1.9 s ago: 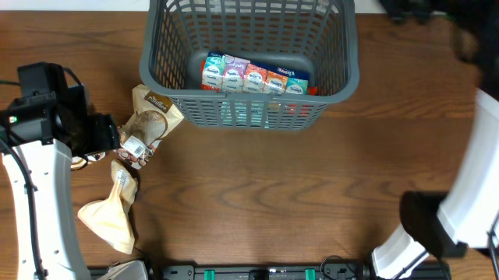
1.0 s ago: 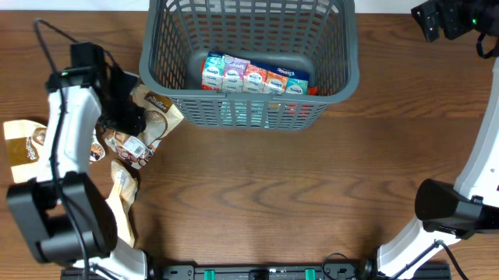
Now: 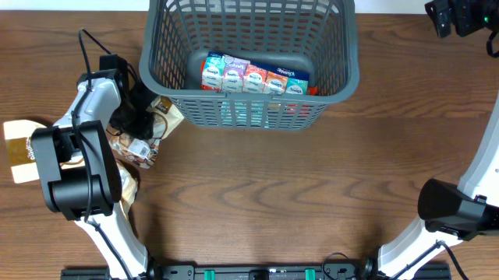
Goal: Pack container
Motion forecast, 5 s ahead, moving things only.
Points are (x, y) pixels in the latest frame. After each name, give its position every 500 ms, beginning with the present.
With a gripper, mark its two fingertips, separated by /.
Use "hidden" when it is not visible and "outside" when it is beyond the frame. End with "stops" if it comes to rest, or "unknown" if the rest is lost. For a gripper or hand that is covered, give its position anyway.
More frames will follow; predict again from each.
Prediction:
brown and cream snack pouch: (145, 129) (143, 126) (115, 86) (75, 78) (140, 40) (228, 23) (237, 58) (240, 71) (238, 82) (237, 88) (237, 88)
robot's left gripper: (137, 131)/(145, 134) (137, 128)/(138, 128) (98, 95)/(100, 95) (75, 96)/(78, 95) (125, 33)/(128, 34) (219, 10)/(221, 12) (217, 67)/(219, 70) (213, 64)/(223, 83) (186, 17)/(206, 42) (3, 68)/(58, 66) outside/(16, 85)
robot's right gripper: (434, 4)/outside (433, 10)/outside (430, 17)/outside (430, 18)/outside (429, 20)/outside (428, 22)/outside stops

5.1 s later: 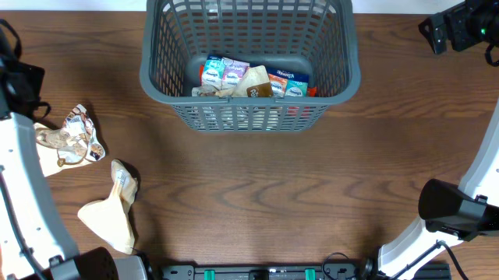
brown and cream snack pouch: (52, 145) (52, 145) (52, 145) (52, 145) (55, 143) (56, 144) (61, 135) (67, 126) (72, 117) (122, 95) (173, 73)
robot's left gripper: (7, 126)/(19, 83) (49, 138)/(52, 103) (51, 149)/(45, 115) (72, 158)/(68, 128) (67, 163)/(68, 132) (53, 167)/(61, 136) (62, 163)/(72, 134) (72, 147)/(72, 145) (73, 114)/(74, 113) (94, 26)/(96, 26) (206, 23)/(207, 25)
robot's right gripper: (426, 24)/(477, 1) (425, 27)/(475, 3) (424, 27)/(474, 4) (421, 32)/(470, 10) stops

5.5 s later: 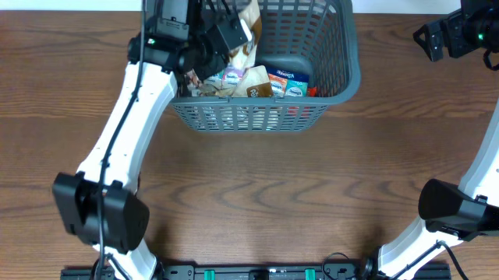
brown and cream snack pouch: (223, 51) (224, 59) stops
plain cream pouch: hidden (112, 210) (112, 210) (112, 210) (112, 210) (112, 210) (112, 210) (112, 210) (112, 208) (108, 191) (97, 144)
robot's left gripper: (221, 48)/(222, 52) (214, 45)/(226, 66) (156, 16)/(186, 54) (70, 127)/(123, 147) (63, 136)/(118, 144) (79, 179)/(124, 175) (100, 200)/(139, 204) (100, 195)/(134, 206) (116, 203)/(118, 203) (108, 188)/(109, 188) (81, 131)/(82, 131)

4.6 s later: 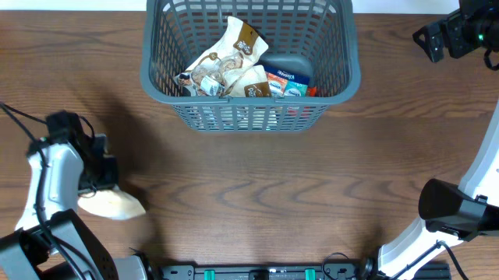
plain cream pouch: (108, 189) (101, 137) (128, 88) (156, 58) (198, 42) (240, 55) (276, 54) (290, 76) (292, 86) stops
robot's left gripper: (104, 184)/(105, 184) (82, 122)/(83, 122) (123, 75)/(124, 75) (151, 34)/(152, 34) (206, 4)/(207, 5) (236, 50)/(236, 51) (288, 52)/(288, 53) (288, 66)/(288, 68) (282, 42)/(289, 82) outside/(243, 24) (103, 12)/(154, 30)
robot's right gripper: (420, 34)/(467, 9) (430, 34)/(480, 10) (455, 39)/outside (441, 49)/(487, 34) (440, 49)/(486, 35) (440, 49)/(486, 35) (440, 49)/(485, 35) (440, 50)/(485, 36) (439, 51)/(484, 37) (438, 35)/(484, 22) (427, 13)/outside

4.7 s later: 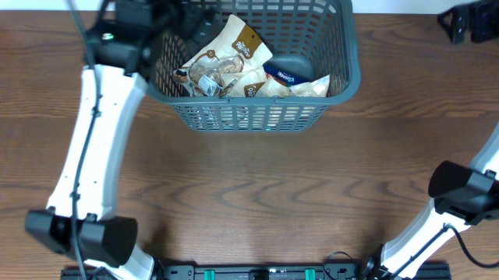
robot's left gripper: outside/(206, 7) (71, 40)/(126, 51) (73, 67)/(125, 75) (106, 117)/(149, 121) (119, 150)/(161, 154) (118, 154)/(161, 159) stops
robot's right gripper: (446, 13)/outside (406, 20)/(449, 5) (401, 35)/(443, 24) (401, 50)/(444, 44) (377, 96)/(413, 94) (364, 130)/(404, 120) (364, 140)/(404, 128) (364, 140)/(404, 128) (360, 135)/(408, 129) (347, 153)/(389, 151) (339, 163)/(381, 154)

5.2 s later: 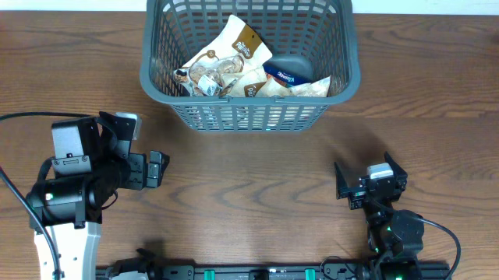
robot's left gripper: (118, 154)/(161, 159) (118, 154)/(161, 159) (118, 154)/(161, 159) (118, 154)/(161, 159) (113, 131)/(160, 141) (131, 143)/(176, 154) (115, 154)/(160, 155) (120, 157)/(164, 158) stops
robot's right gripper: (340, 163)/(382, 154) (357, 156)/(400, 158) stops

